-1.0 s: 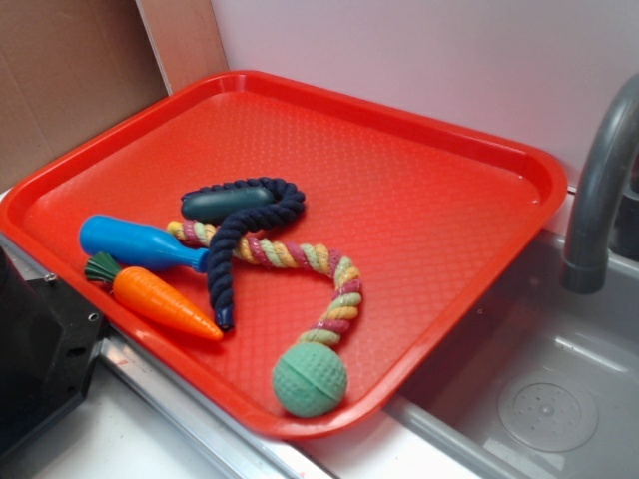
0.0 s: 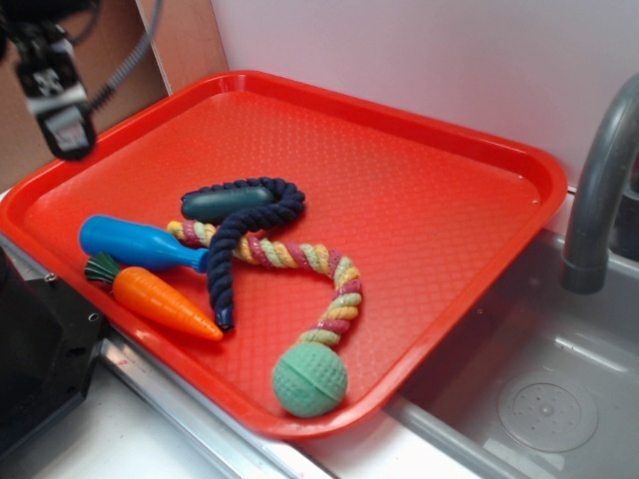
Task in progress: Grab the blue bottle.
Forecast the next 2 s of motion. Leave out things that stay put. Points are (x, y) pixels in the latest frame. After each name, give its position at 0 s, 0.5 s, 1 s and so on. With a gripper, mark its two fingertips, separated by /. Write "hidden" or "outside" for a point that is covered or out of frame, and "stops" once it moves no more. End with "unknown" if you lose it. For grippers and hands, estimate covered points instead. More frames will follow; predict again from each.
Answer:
blue plastic bottle: (139, 244) (139, 244) (139, 244) (123, 233) (113, 227)
orange toy carrot: (155, 297) (155, 297) (155, 297) (144, 289) (138, 283)
dark green toy cucumber: (227, 204) (227, 204) (227, 204) (232, 194) (236, 188)
navy blue rope: (243, 226) (243, 226) (243, 226) (246, 218) (248, 214)
robot's right gripper: (78, 108)/(88, 144) (133, 175)/(140, 214) (153, 213)/(153, 256) (163, 223)/(171, 262) (135, 198)/(154, 227)

